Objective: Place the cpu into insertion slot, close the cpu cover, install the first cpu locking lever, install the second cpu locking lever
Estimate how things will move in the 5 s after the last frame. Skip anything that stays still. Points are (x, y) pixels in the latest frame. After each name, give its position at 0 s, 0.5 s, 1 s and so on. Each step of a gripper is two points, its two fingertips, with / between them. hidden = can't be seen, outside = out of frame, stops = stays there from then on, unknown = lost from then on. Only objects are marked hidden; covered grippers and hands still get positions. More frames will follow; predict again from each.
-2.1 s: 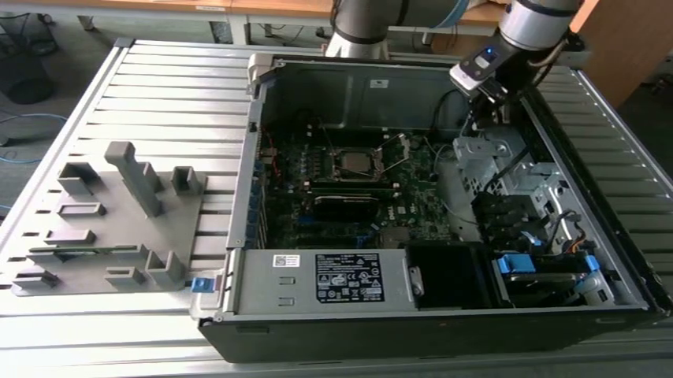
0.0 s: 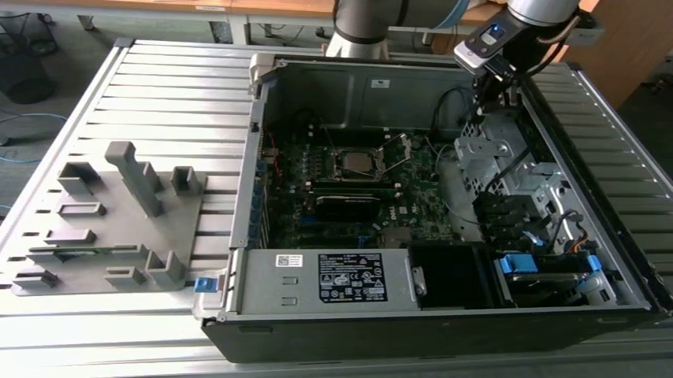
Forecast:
gripper: (475, 124)/(475, 124) (473, 124)/(473, 124) (466, 125)/(466, 125) (458, 126)/(458, 126) (452, 127)/(452, 127) (446, 129)/(446, 129) (441, 132)/(441, 132) (437, 135)/(437, 135) (437, 135)/(437, 135) (437, 137)/(437, 137) (436, 142)/(436, 142)

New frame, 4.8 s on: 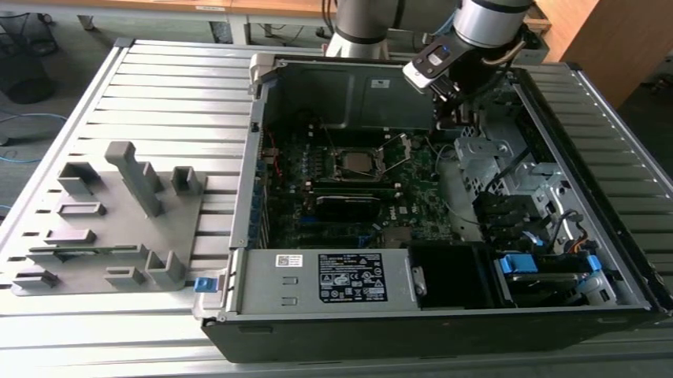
gripper: (436, 140)/(436, 140) (435, 145)/(435, 145) (429, 147)/(429, 147) (427, 150)/(427, 150) (425, 152)/(425, 152) (422, 153)/(422, 152) (421, 152)/(421, 152) (420, 151)/(420, 151) (419, 150)/(419, 150) (411, 150)/(411, 150) (399, 151)/(399, 151)

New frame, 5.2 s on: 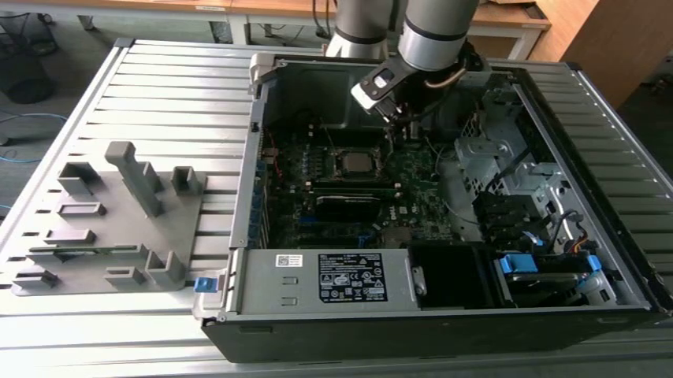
metal CPU socket cover: (384, 149) (367, 158) (357, 163) stops
gripper: (394, 151)/(394, 151) (383, 152)/(383, 152) (375, 152)/(375, 152) (374, 153)/(374, 152) (374, 153)/(374, 153) (374, 153)/(374, 153) (372, 153)/(372, 153) stops

